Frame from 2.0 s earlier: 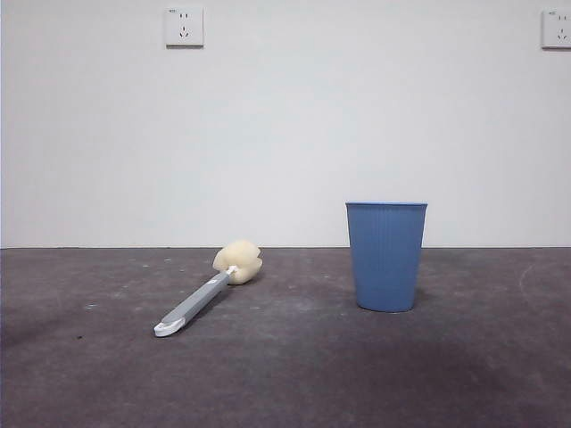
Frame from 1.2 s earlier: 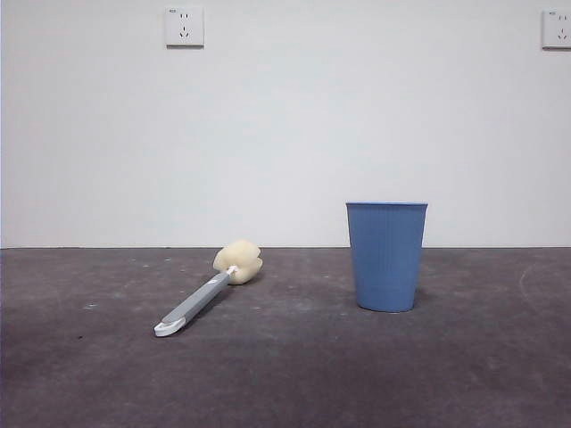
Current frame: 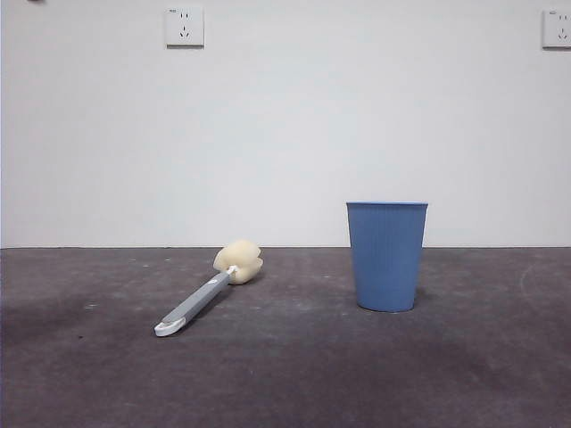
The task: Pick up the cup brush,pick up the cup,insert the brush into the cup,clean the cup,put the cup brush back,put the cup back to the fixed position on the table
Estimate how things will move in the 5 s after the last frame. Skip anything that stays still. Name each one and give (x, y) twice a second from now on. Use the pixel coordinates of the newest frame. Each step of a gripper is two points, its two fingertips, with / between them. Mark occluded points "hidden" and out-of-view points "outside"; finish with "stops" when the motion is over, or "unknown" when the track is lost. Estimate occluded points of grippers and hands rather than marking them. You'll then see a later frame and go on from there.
cup brush with sponge head: (211, 286) (211, 286) (211, 286) (211, 286) (211, 227) (135, 36) (101, 9) (100, 15) (100, 15) (109, 38) (134, 103)
blue ribbed plastic cup: (386, 255) (386, 255) (386, 255) (386, 255) (386, 255) (386, 255) (386, 255) (386, 255) (386, 255) (407, 249) (465, 241)
left gripper: outside (120, 210)/(200, 202) (154, 298)/(232, 307) (167, 307)/(207, 316) (170, 243)/(193, 251) (87, 56)/(108, 55) (33, 27)/(53, 24) (21, 32)/(40, 28) (20, 32)/(40, 29) (21, 53)/(39, 50) (24, 113)/(36, 114)
right gripper: outside outside outside outside outside (433, 112)/(511, 162) (368, 210)/(448, 229) (358, 234)/(429, 244) (345, 250)/(406, 255) (367, 244)/(415, 246) (421, 257)/(450, 245)

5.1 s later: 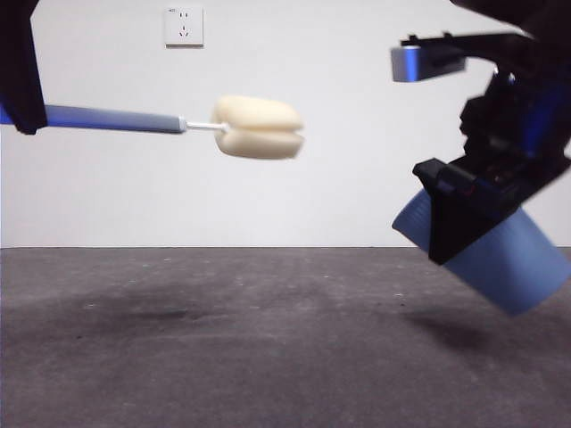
cup brush with sponge head: (141, 122) (179, 121) (207, 169) (202, 181) (214, 184) (213, 185) (171, 174) (175, 187) (194, 279) (197, 285) (196, 290)
blue ribbed plastic cup: (482, 239) (466, 161) (408, 181) (446, 191) (440, 188) (442, 176) (508, 116) (479, 19) (474, 16) (468, 24) (433, 70)
left gripper: (25, 130)/(35, 132) (42, 130)/(56, 131) (97, 179)/(109, 180) (66, 186)/(78, 185) (88, 191)/(101, 189) (109, 195)/(122, 194) (89, 183)/(104, 184) (137, 204)/(159, 206) (160, 297)/(185, 304) (164, 302)/(193, 308) (145, 253)/(192, 247)
right gripper: (436, 261)/(459, 245) (447, 209)/(458, 191) (401, 247)/(412, 223) (438, 254)/(445, 231) (430, 253)/(437, 230) (429, 238)/(440, 216) (476, 139)/(512, 127) (429, 0)/(525, 0) (419, 0)/(520, 0) (413, 6)/(511, 7) (378, 54)/(462, 61)

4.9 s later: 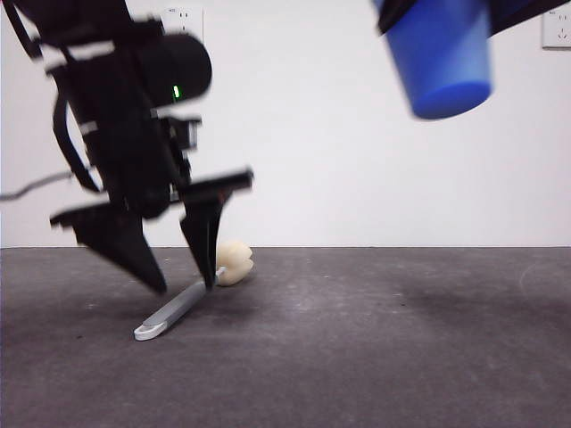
blue ribbed plastic cup: (437, 48) (415, 156) (397, 235) (391, 252) (397, 257) stops
left gripper: (162, 292)/(211, 288) (78, 103)/(121, 86) (29, 17)/(68, 2) (24, 13)/(62, 0) (17, 18)/(55, 0) (10, 21)/(47, 0) (5, 17)/(25, 4) (3, 13)/(12, 7) outside outside outside
right gripper: (381, 31)/(468, 37) (367, 145)/(439, 152) (355, 226)/(416, 231) (351, 242)/(411, 247) (358, 229)/(427, 234) (410, 147)/(494, 186) (466, 63)/(509, 95) (488, 39)/(497, 51) stops

